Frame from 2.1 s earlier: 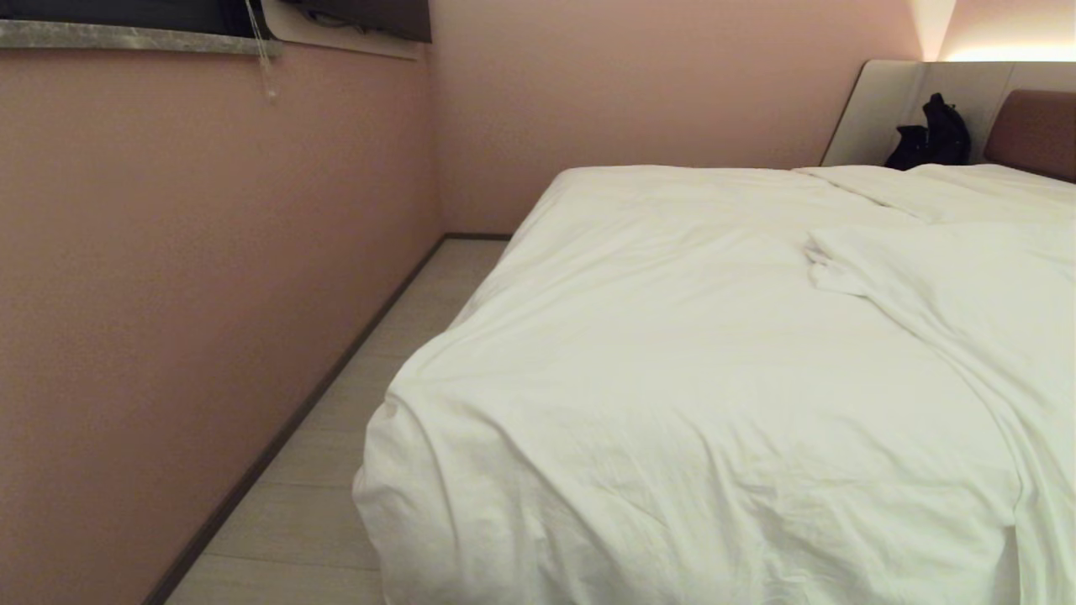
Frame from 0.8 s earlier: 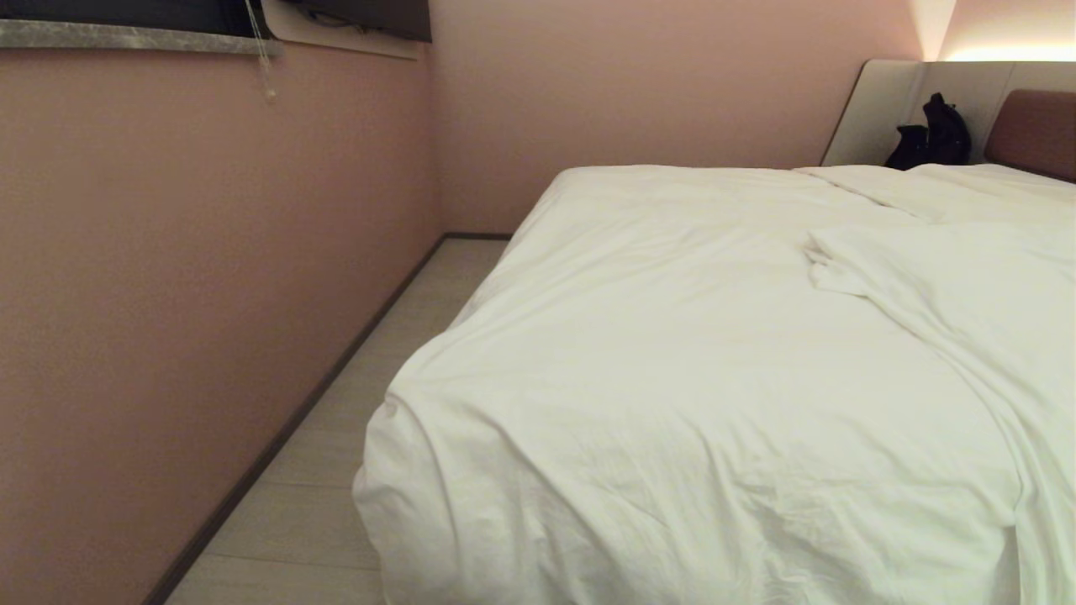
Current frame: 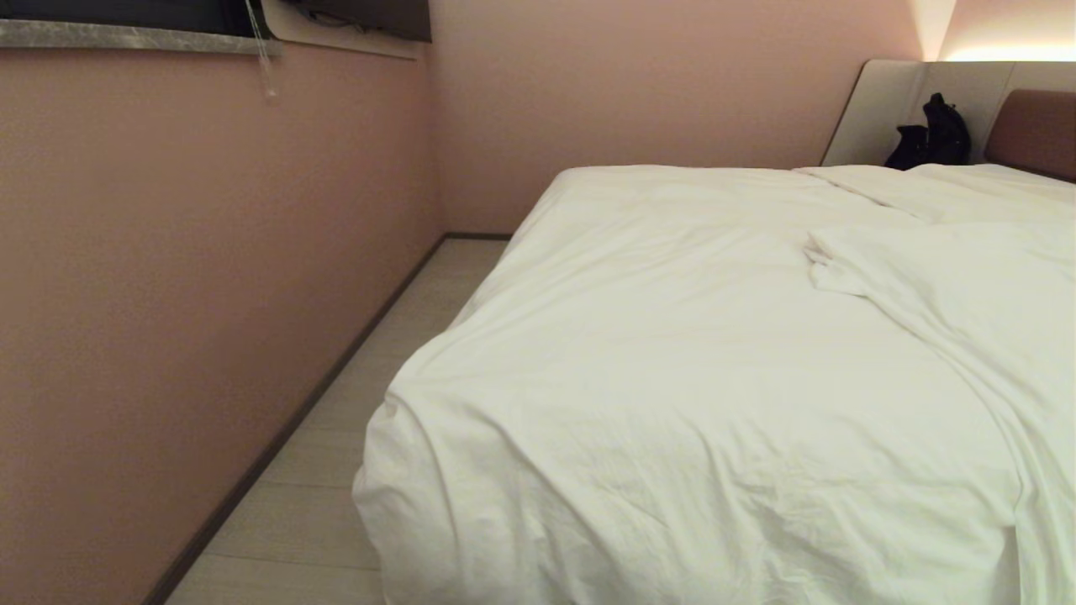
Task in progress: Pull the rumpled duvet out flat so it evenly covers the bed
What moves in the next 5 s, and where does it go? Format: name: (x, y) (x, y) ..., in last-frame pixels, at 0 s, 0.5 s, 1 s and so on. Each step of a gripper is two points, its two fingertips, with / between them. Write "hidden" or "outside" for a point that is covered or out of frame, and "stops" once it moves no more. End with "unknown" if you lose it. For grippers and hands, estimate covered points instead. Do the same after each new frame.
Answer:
white duvet: (757, 387) (755, 385) (754, 383) (751, 378) (743, 366) (736, 355) (710, 350) (668, 350) (625, 350) (581, 350) (536, 350)

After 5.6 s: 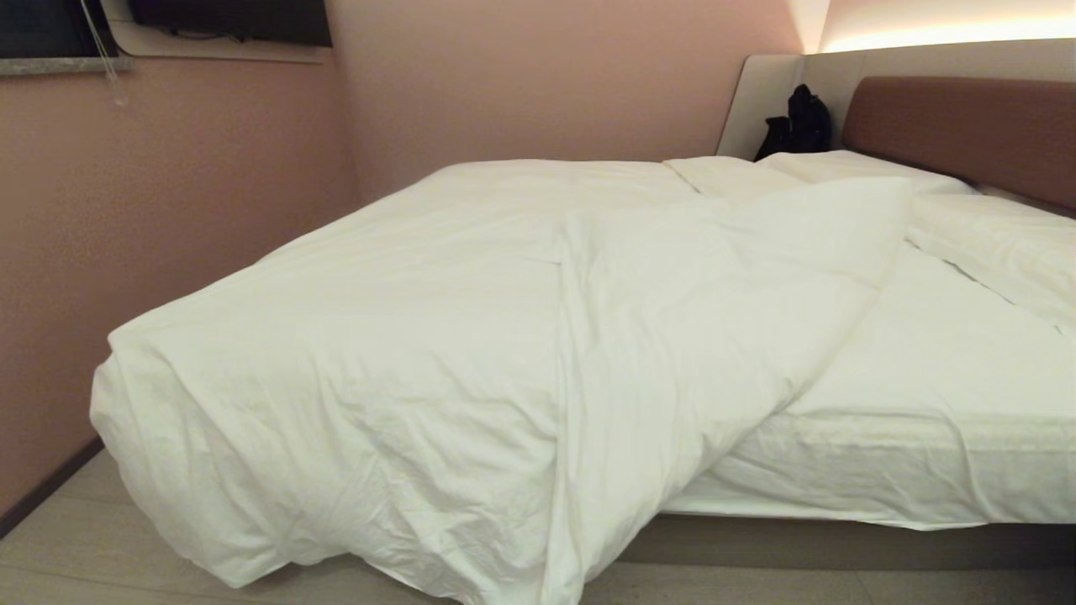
white duvet: (482, 348) (438, 347) (394, 346) (352, 345) (332, 344) (330, 344) (323, 360) stops

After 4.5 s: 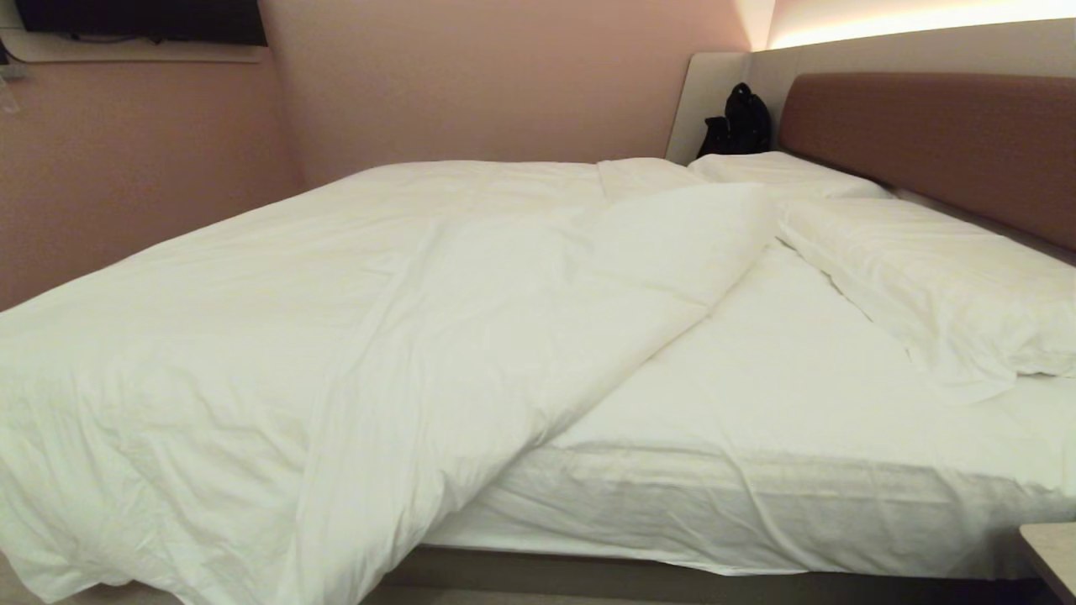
black robot gripper: outside outside (185, 348)/(178, 339) (257, 333)/(251, 326) (339, 316)/(334, 310) (363, 316)/(364, 308) (364, 323)/(373, 310) (366, 330)/(383, 312) (368, 308)/(363, 304) (371, 318)/(366, 315) (382, 323)/(377, 319)

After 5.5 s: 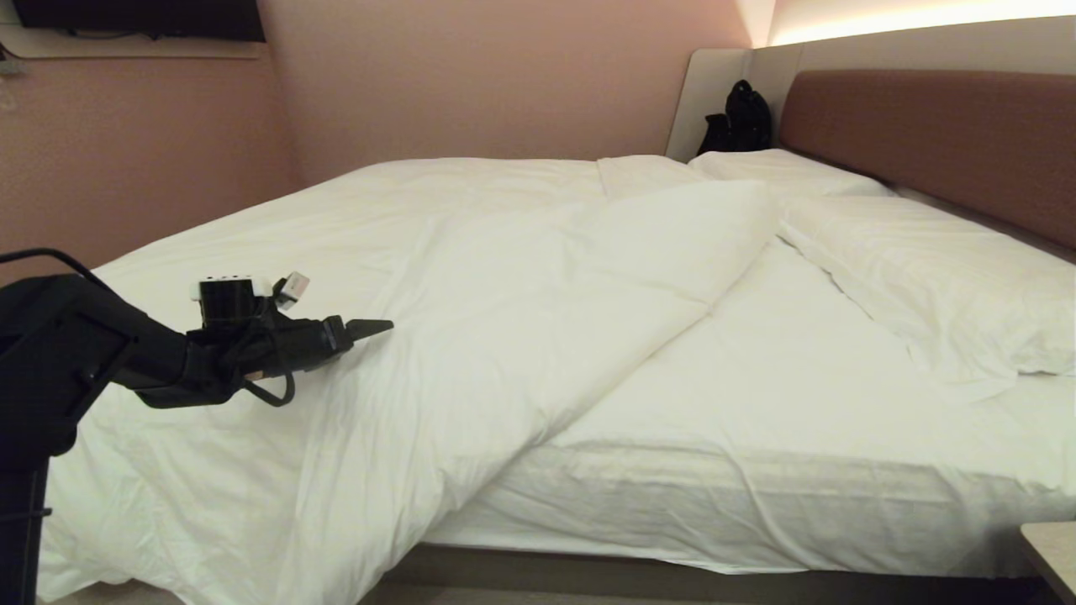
white duvet: (323, 360) (323, 360) (323, 360) (323, 360) (323, 360) (323, 359) (324, 358) (325, 358) (327, 358) (336, 359) (349, 364)
black robot gripper: (393, 326)/(390, 321) (370, 307)/(365, 304) (361, 303)/(356, 300) (399, 315)/(394, 311) (445, 330)/(440, 326) (460, 332)/(455, 327) (464, 328)/(459, 324) (466, 325)/(461, 322) (474, 337)/(469, 331) (516, 370)/(511, 365) (551, 429)/(546, 423)

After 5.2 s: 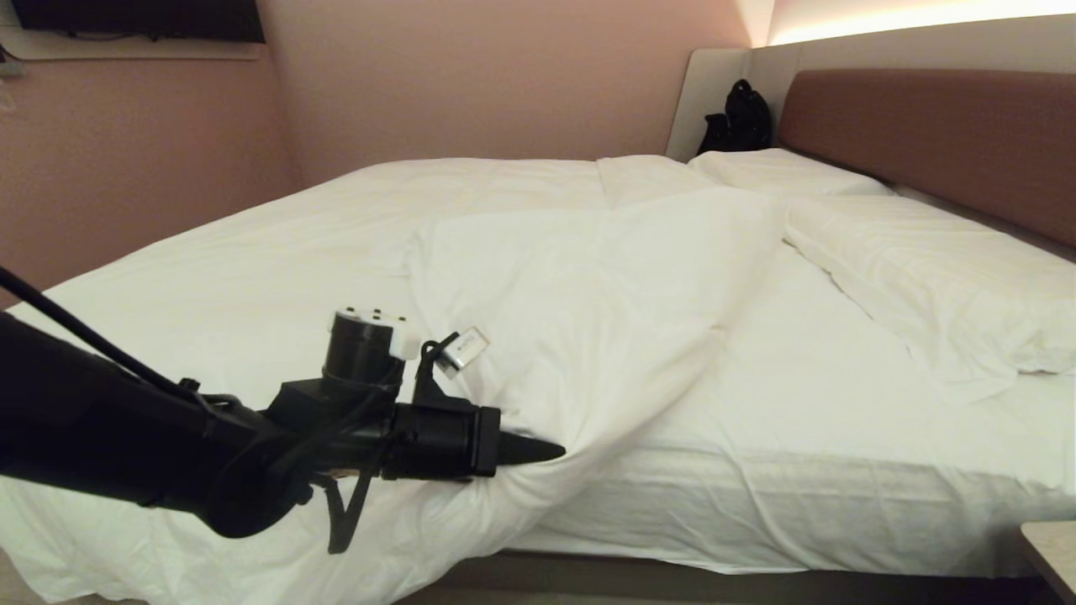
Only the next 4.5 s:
white duvet: (355, 366) (361, 371) (370, 375) stops
black robot gripper: (565, 452)/(560, 447) (560, 495)/(555, 490) (577, 513)/(572, 506) (574, 535)/(568, 528) (525, 506)/(520, 499) (475, 466)/(470, 459) (462, 316)/(457, 311) (469, 322)/(464, 319) (474, 344)/(469, 339) (472, 348)/(467, 343)

